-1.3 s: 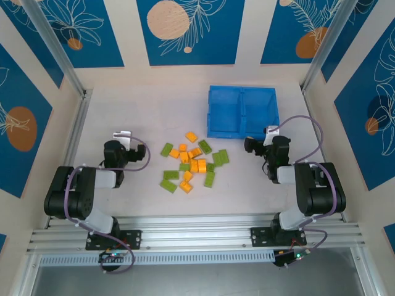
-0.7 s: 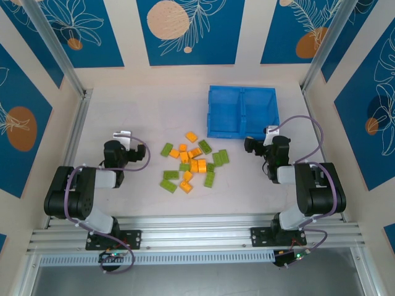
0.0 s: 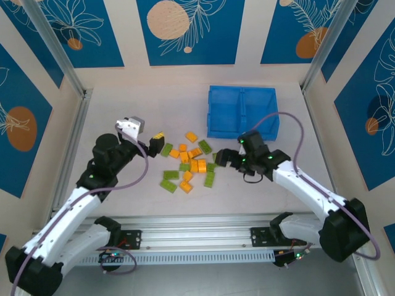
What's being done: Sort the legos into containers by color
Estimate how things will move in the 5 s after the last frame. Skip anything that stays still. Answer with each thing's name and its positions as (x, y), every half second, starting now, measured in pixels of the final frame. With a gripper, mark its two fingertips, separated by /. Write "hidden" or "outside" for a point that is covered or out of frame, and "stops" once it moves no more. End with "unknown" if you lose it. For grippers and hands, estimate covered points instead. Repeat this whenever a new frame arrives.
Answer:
long green brick: (209, 179) (208, 178) (207, 177) (206, 176) hidden hidden (252, 121) stops
robot's left gripper: (139, 123)/(161, 133) (160, 157)/(169, 180) (162, 165)/(169, 188) (160, 165)/(167, 189) (160, 165)/(168, 189) (153, 157)/(165, 179) (152, 156)/(165, 177) (152, 156)/(165, 177) (152, 154)/(167, 173) (189, 154)/(202, 158) (196, 161)/(208, 164)
robot's right gripper: (219, 159)/(238, 165) (203, 180)/(219, 182) (200, 177)/(217, 179) (202, 176)/(215, 178) (216, 166)/(222, 168) (257, 110)/(262, 113) (254, 114)/(262, 119) (248, 109)/(258, 115) (212, 159)/(223, 161) (227, 160)/(245, 168) (235, 167)/(253, 175)

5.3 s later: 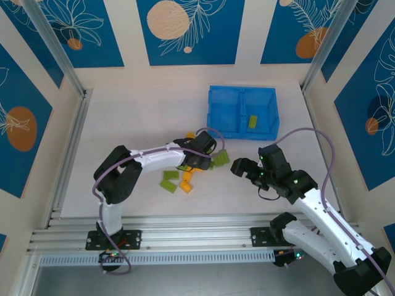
orange flower-topped brick: (200, 165) hidden hidden hidden (220, 115) stops
small green square brick: (210, 165) (210, 165) (210, 165) (210, 165) (210, 165) (210, 165) (210, 165) (210, 165) hidden (260, 126) (264, 128)
robot's left gripper: (198, 161)/(206, 163) (198, 161)/(204, 162) (219, 120)/(225, 122) (223, 111)/(232, 114) (223, 115)/(233, 120) (180, 145)/(193, 170) (171, 169)/(175, 196) (170, 172)/(172, 198) (165, 171)/(169, 197) (165, 170)/(169, 196) (164, 168)/(169, 193)
robot's right gripper: (234, 167)/(252, 176) (234, 165)/(251, 174) (234, 164)/(251, 172) (239, 165)/(256, 174) (237, 164)/(255, 173) (212, 165)/(229, 172) (205, 163)/(216, 168) (208, 164)/(214, 167) (235, 135)/(241, 138) (258, 117)/(264, 121) (257, 111)/(265, 118)

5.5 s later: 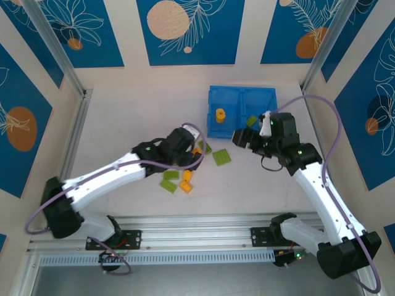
long orange brick: (191, 166) hidden hidden hidden hidden (226, 126) hidden hidden hidden hidden (226, 125)
long green brick: (205, 147) hidden (205, 147) hidden (205, 147) (205, 147) (205, 147) (205, 147) hidden hidden (254, 108)
robot's left gripper: (178, 145)/(196, 156) (184, 161)/(198, 167) (188, 164)/(194, 167) (211, 128)/(218, 130) (226, 112)/(232, 113) (226, 115)/(235, 117) (186, 108)/(196, 112) (147, 154)/(160, 167) (147, 159)/(161, 174) (154, 156)/(171, 177) (164, 153)/(179, 174)
robot's right gripper: (235, 136)/(249, 142) (234, 159)/(252, 165) (233, 158)/(250, 165) (235, 151)/(251, 158) (239, 153)/(254, 161) (240, 154)/(255, 162) (228, 160)/(245, 164) (204, 150)/(217, 148) (205, 151)/(213, 150) (208, 143)/(214, 143) (254, 116)/(260, 118)

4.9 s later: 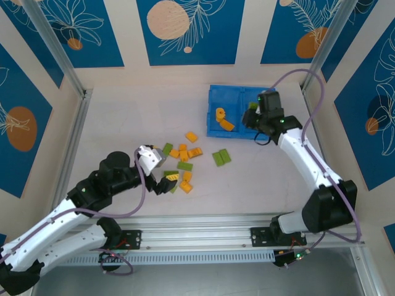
long green brick: (254, 108) hidden (261, 122) stops
small orange brick: (191, 136) (191, 136) (191, 136) (191, 136) (191, 136) hidden hidden hidden hidden (225, 128) (225, 128)
robot's left gripper: (163, 152)/(178, 174) (155, 155)/(174, 172) (152, 156)/(174, 166) (172, 142)/(193, 143) (181, 140)/(196, 135) (184, 141)/(193, 139) (187, 127)/(193, 127) (226, 109)/(232, 112) (221, 117)/(229, 120) (215, 111)/(225, 114) (178, 133)/(190, 147)
robot's right gripper: (246, 118)/(252, 120) (255, 119)/(261, 122) (254, 109)/(263, 113) (209, 151)/(220, 151) (219, 161)/(233, 161) (220, 161)/(235, 162) (222, 160)/(237, 161) (233, 158)/(249, 160) (238, 164)/(254, 166) (237, 163)/(253, 166) (220, 164)/(236, 163)

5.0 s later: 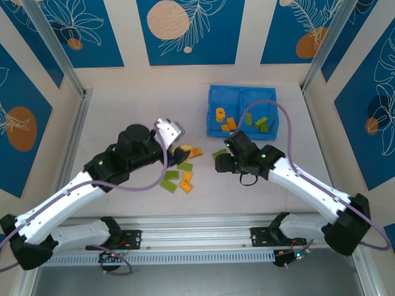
long green brick: (218, 159) (216, 160) (214, 160) (213, 161) hidden hidden hidden hidden (259, 109) stops
robot's left gripper: (179, 132)/(190, 146) (164, 155)/(177, 178) (166, 157)/(177, 180) (165, 156)/(177, 180) (168, 161)/(176, 186) (167, 162)/(175, 188) (167, 163)/(174, 189) (166, 162)/(175, 186) (183, 144)/(198, 160) (191, 144)/(202, 156) (193, 152)/(197, 157)
robot's right gripper: (220, 164)/(236, 163) (216, 163)/(225, 162) (208, 164)/(214, 163) (206, 160)/(220, 159) (209, 163)/(215, 163) (248, 122)/(254, 124) (256, 108)/(265, 112) (239, 119)/(250, 124) (229, 154)/(247, 155) (229, 156)/(247, 157) (229, 158)/(247, 159)

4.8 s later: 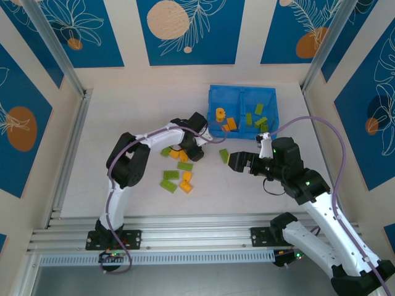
orange brick with black stripes: hidden hidden (230, 96) hidden (223, 121) stops
long green brick: (225, 156) (225, 156) (225, 156) (225, 156) (225, 156) hidden hidden hidden hidden (254, 112) (254, 112)
robot's left gripper: (192, 151)/(197, 157) (202, 137)/(206, 142) (226, 99)/(231, 103) (221, 111)/(229, 116) (211, 108)/(222, 117) (189, 161)/(195, 182) (180, 164)/(189, 189) (183, 159)/(193, 185) (179, 156)/(192, 179) (164, 155)/(184, 171) (164, 154)/(184, 159)
robot's right gripper: (229, 158)/(247, 159) (229, 157)/(247, 159) (234, 156)/(251, 159) (238, 159)/(256, 162) (235, 158)/(255, 161) (221, 162)/(240, 159) (223, 159)/(229, 158) (227, 140)/(233, 139) (255, 106)/(260, 108) (251, 107)/(260, 111) (231, 132)/(244, 137)

